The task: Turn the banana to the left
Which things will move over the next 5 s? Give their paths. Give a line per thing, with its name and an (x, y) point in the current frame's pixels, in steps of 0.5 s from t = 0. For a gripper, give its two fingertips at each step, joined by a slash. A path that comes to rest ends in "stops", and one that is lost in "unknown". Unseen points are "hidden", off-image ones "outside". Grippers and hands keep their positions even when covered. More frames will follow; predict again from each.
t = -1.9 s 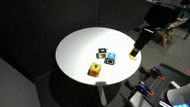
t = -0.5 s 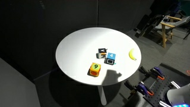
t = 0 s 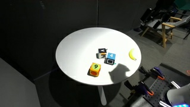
gripper: (154, 28)/(142, 29) (156, 29)/(143, 28) (155, 31)/(143, 29) (154, 36)/(142, 34) (154, 35)/(142, 34) (154, 39)/(142, 37) (149, 39)/(139, 37) (148, 42)/(138, 40) (144, 44)/(135, 43) (141, 47)/(132, 46) (140, 48)/(131, 47)

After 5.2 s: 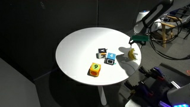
yellow banana: (132, 55) (132, 55) (132, 55) (132, 55) (133, 54) (133, 53) (132, 52) (131, 52) (130, 51) (128, 50) (125, 51)
gripper: (140, 48)/(131, 47) (140, 49)/(131, 48) (139, 51)/(130, 50) (137, 53)/(128, 52) (134, 53)/(130, 53) (134, 51)/(130, 51) (132, 50)/(128, 51) (130, 49)/(127, 51) (129, 49)/(127, 51) (128, 50)/(125, 52) (125, 50)/(123, 53)

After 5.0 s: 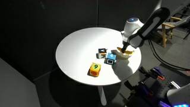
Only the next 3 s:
yellow banana: (125, 51) (123, 53) (122, 56) stops
gripper: (125, 50)/(123, 53) (123, 51)/(121, 54) (123, 50)/(121, 55) (127, 49)/(122, 54) (130, 51)/(123, 54) (135, 51)/(127, 54) (142, 50)/(133, 53)

